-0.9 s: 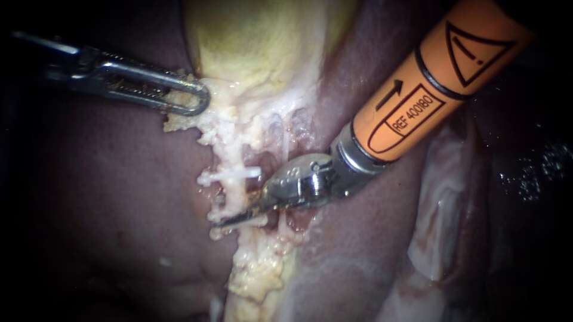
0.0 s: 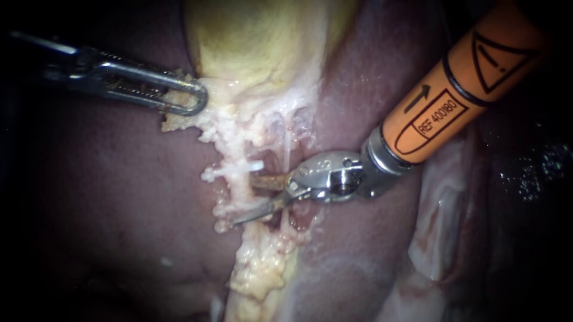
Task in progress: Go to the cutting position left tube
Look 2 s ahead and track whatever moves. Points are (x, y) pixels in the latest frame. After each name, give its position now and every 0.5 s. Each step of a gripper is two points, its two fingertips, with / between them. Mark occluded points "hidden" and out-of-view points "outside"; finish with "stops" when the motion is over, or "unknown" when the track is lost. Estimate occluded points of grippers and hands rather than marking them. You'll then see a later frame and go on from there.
white clipped tube: (240, 182) (237, 182) (235, 182) (230, 185) (227, 191)
right gripper: (229, 224)/(229, 179) (212, 221)/(208, 177) (197, 219)/(189, 177) (188, 226)/(180, 182) (183, 241)/(174, 192)

